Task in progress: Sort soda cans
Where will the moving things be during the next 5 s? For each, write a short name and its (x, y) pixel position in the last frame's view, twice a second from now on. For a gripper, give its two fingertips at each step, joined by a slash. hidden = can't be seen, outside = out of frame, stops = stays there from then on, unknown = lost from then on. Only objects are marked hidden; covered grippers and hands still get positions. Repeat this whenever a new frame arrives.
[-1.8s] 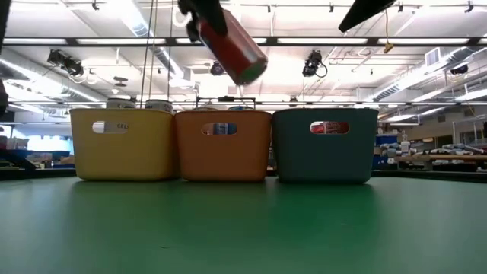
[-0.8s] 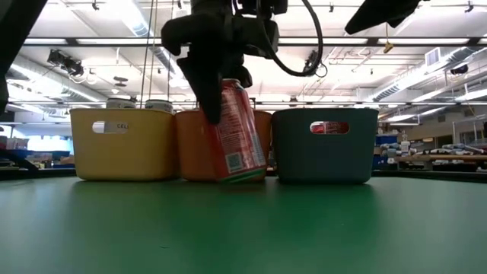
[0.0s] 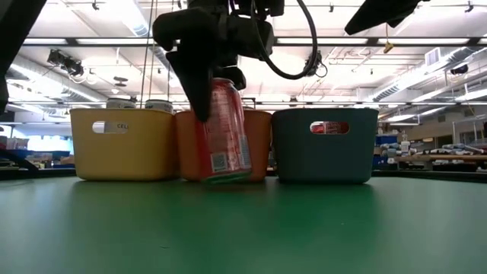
red soda can: (223, 130) (235, 137) (235, 137) (234, 138) (234, 138) (234, 138) (234, 134) (242, 106) (283, 54) (299, 99) (303, 142)
robot's left gripper: (222, 130)/(205, 123) (224, 124)/(207, 119) (212, 94)/(201, 89) (206, 21)/(204, 15) (182, 17)/(181, 13) (181, 22)/(179, 18) (181, 25)/(179, 22) stops
robot's right gripper: (350, 31)/(350, 31) (350, 31)/(350, 31) (346, 40)/(346, 41) (282, 43)/(283, 47) (217, 55)/(231, 72) (224, 60)/(234, 81) (224, 101)/(230, 113) (229, 64)/(232, 80) (276, 27)/(282, 33) (287, 76)/(295, 79) (290, 125)/(299, 125)

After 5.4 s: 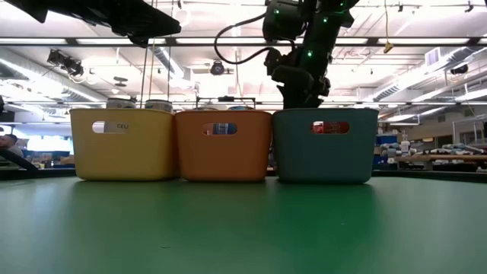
robot's left gripper: (180, 27)/(179, 24) (180, 27)/(179, 24) (181, 29)/(180, 25) (183, 17)/(181, 13) (192, 5)/(190, 2) (192, 4)/(191, 0) (182, 13)/(181, 11) (147, 38)/(146, 37) (133, 64)/(133, 63) (136, 88)/(136, 88) (135, 86)/(135, 86)
robot's right gripper: (285, 129)/(296, 129) (277, 111)/(288, 111) (279, 84)/(281, 85) (256, 82)/(256, 82) (300, 72)/(300, 72) (353, 89)/(353, 89) (373, 95)/(373, 95) (376, 82)/(376, 82) (373, 90)/(373, 90) (369, 110)/(369, 110) (371, 98)/(371, 98)

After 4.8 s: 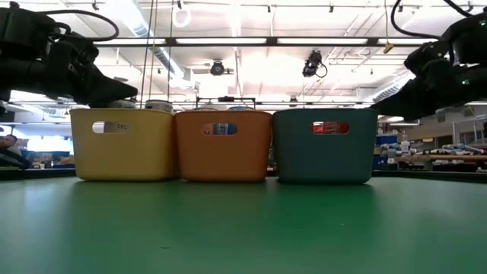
robot's left gripper: (136, 92)/(136, 91) (134, 80)/(134, 79) stops
robot's right gripper: (368, 112)/(368, 112) (371, 94)/(371, 94) (380, 79)/(380, 79) (377, 91)/(377, 91) stops

